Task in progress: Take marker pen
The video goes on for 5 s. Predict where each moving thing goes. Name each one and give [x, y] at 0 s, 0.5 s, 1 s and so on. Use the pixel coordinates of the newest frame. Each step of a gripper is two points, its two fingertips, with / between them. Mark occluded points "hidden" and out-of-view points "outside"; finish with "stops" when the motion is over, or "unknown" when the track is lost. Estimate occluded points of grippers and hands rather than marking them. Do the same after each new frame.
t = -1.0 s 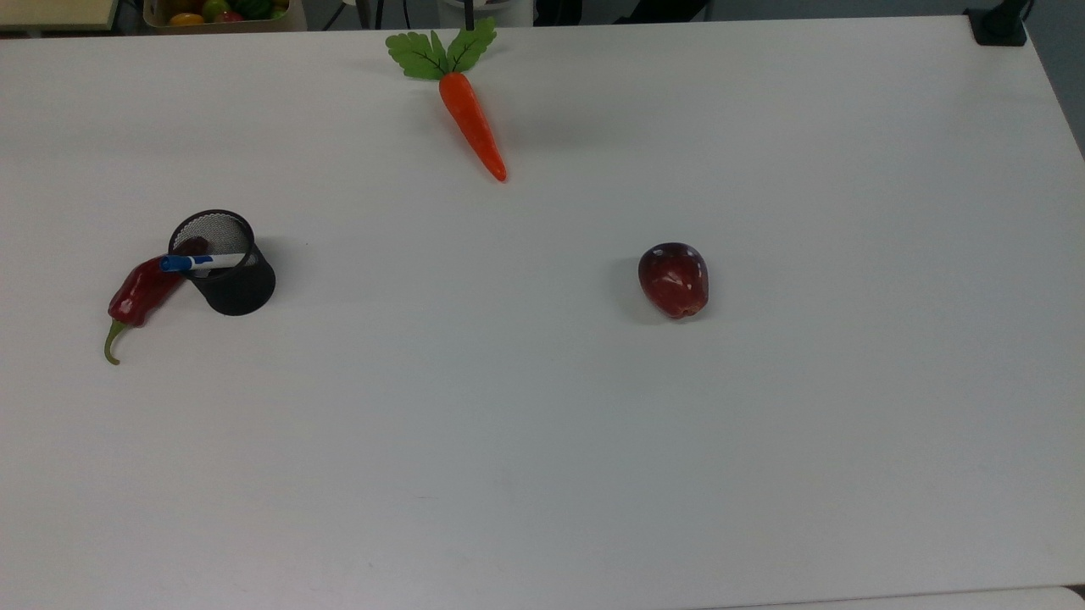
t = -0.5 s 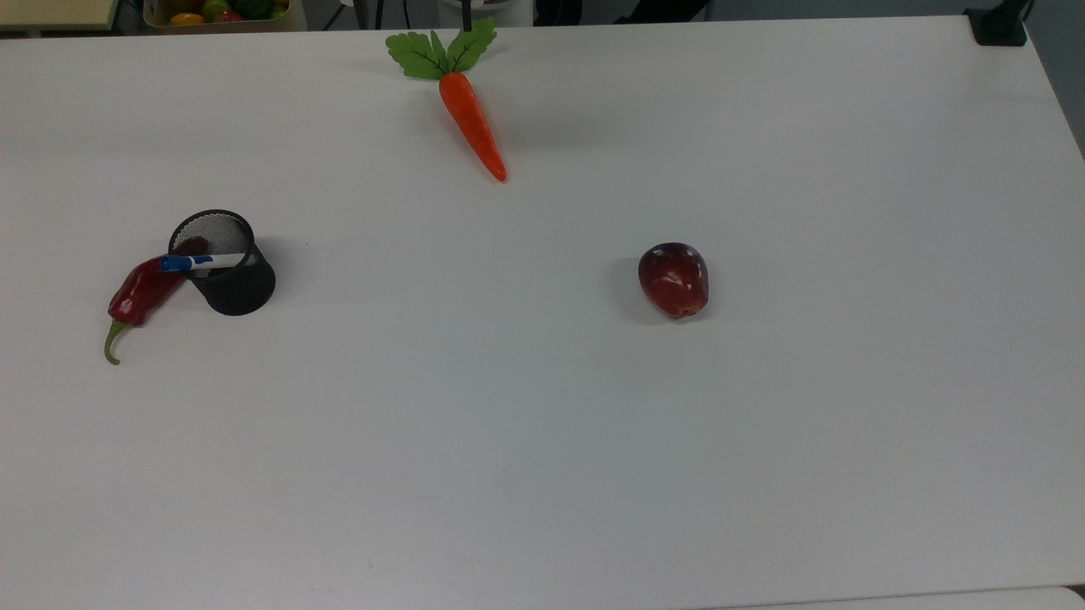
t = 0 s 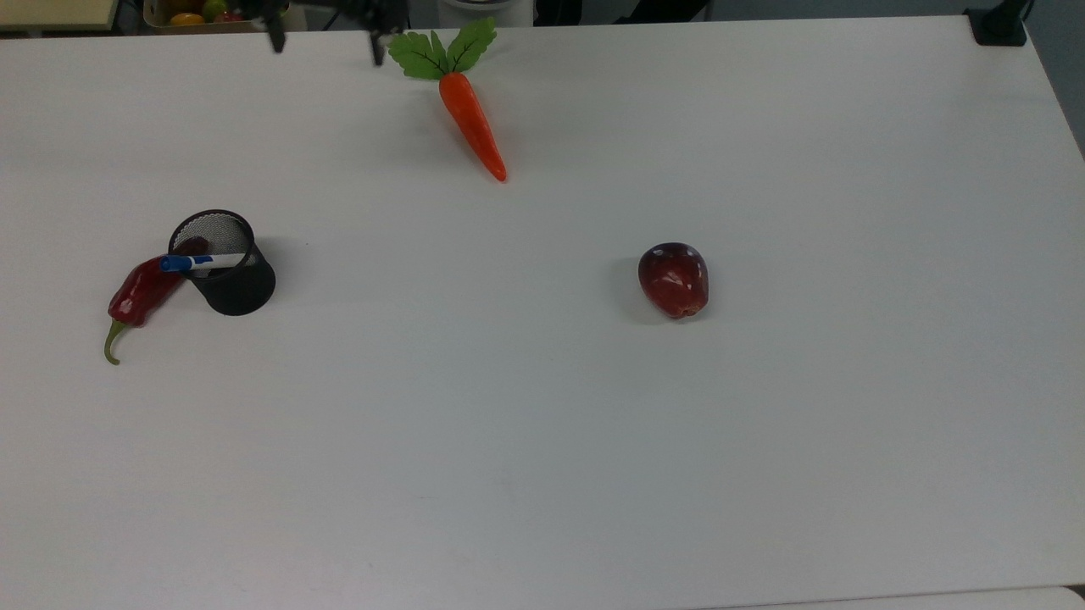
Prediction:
blue and white marker pen: [209, 261] [209, 261] [209, 261] [209, 261] [209, 261] [209, 261] [200, 256] [175, 234] [212, 229] [416, 247] [477, 250]
gripper: [286, 47]/[378, 59] [180, 139]/[263, 163] [132, 210]/[204, 237] [130, 251]/[175, 273] [147, 267]/[176, 282] [164, 271]/[182, 281] [153, 265]/[164, 272] [116, 235]/[129, 242] [156, 224]/[170, 231] [383, 258]/[399, 262] [478, 283]/[493, 285]

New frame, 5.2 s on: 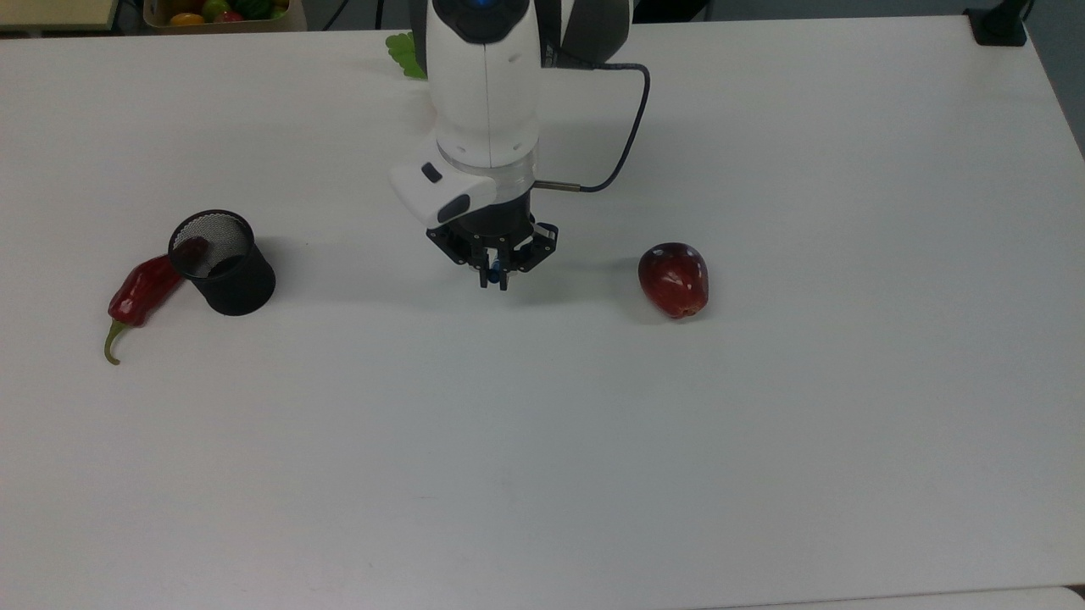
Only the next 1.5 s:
gripper: [490, 283]/[504, 284] [495, 286]/[528, 287] [480, 270]/[557, 273] [455, 156]/[542, 161]

